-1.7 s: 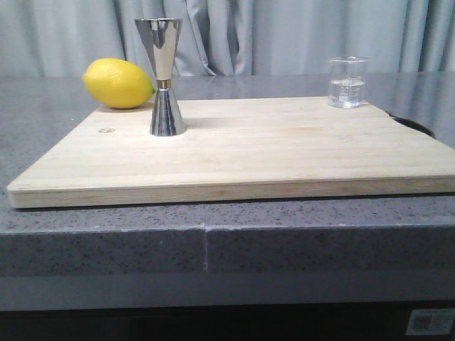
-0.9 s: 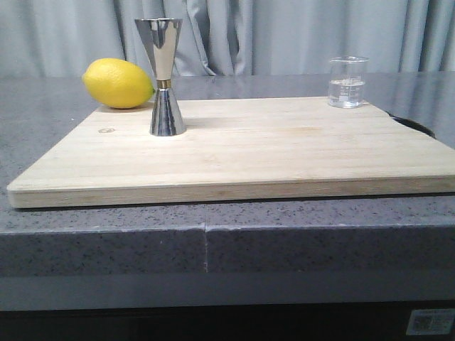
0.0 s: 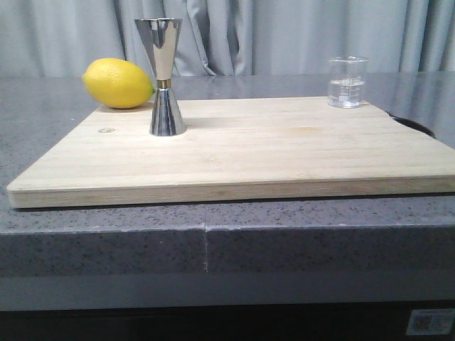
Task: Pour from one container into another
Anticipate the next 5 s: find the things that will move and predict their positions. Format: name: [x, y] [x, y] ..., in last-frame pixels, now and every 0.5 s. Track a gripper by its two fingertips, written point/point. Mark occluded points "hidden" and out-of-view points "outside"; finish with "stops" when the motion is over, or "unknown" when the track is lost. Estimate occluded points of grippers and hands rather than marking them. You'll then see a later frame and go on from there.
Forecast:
robot's left gripper: outside outside outside outside outside outside outside outside outside outside [56, 26]/[61, 16]

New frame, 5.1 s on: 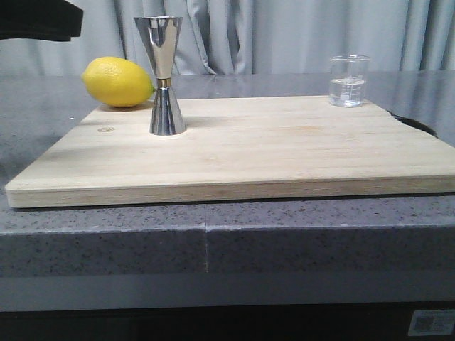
steel double-cone jigger: [164, 76] [164, 76] [164, 76] [164, 76] [164, 76] [164, 76] [164, 75] [164, 71] [167, 60] stops
robot's left gripper: [67, 30]/[71, 23] [102, 60]/[106, 60] [152, 61]/[156, 64] [167, 86]/[171, 89] [172, 86]/[178, 90] [173, 87]/[176, 89] [173, 87]/[176, 88] [173, 84]/[176, 85] [175, 72]/[177, 73] stops
robot's right gripper: outside outside outside outside outside outside outside [439, 18]/outside [372, 50]/[429, 38] [372, 79]/[429, 65] [359, 68]/[416, 57]

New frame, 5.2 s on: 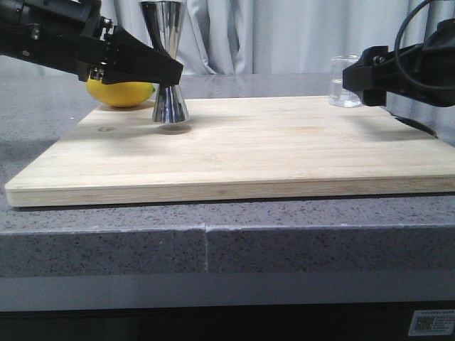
steel double-cone jigger: [166, 62] [167, 63] [167, 63] [167, 64] [167, 65] [167, 65] [167, 65] [167, 65] [167, 65] [167, 61] [177, 55]
small clear glass beaker: [348, 82] [348, 82] [348, 82] [349, 82] [352, 82] [354, 82] [354, 82] [354, 82] [353, 81] [352, 69] [352, 40]
robot's left gripper: [175, 73]/[177, 74] [175, 74]/[177, 75] [175, 74]/[177, 75] [175, 75]/[177, 75] [175, 75]/[177, 76] [175, 75]/[177, 76] [175, 75]/[177, 76] [175, 75]/[177, 76] [175, 75]/[177, 76] [175, 75]/[177, 76] [176, 59]/[178, 60]
robot's right gripper: [353, 78]/[408, 69] [342, 78]/[394, 70] [332, 84]/[382, 75] [323, 78]/[371, 70] [322, 88]/[369, 80] [335, 86]/[368, 80] [332, 87]/[364, 81] [334, 86]/[360, 81] [334, 85]/[359, 80] [331, 78]/[356, 73] [331, 45]/[357, 38]

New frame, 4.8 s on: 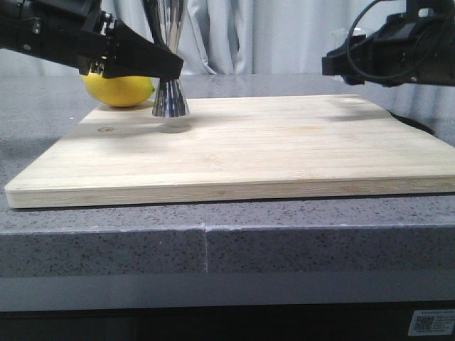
steel double-cone jigger: [168, 56] [191, 52] [208, 46] [220, 40] [225, 42] [229, 47] [230, 48] [230, 48] [230, 48] [231, 49] [238, 53]
small clear glass beaker: [352, 55] [353, 19] hidden hidden hidden hidden hidden hidden hidden hidden hidden
robot's left gripper: [176, 68]/[177, 69] [194, 60]/[196, 61] [210, 52]/[214, 53] [228, 44]/[231, 44] [238, 44]/[242, 45] [239, 53]/[243, 54] [239, 53]/[243, 54] stops
robot's right gripper: [331, 62]/[356, 56] [332, 23]/[358, 14] outside outside outside outside outside outside outside outside outside

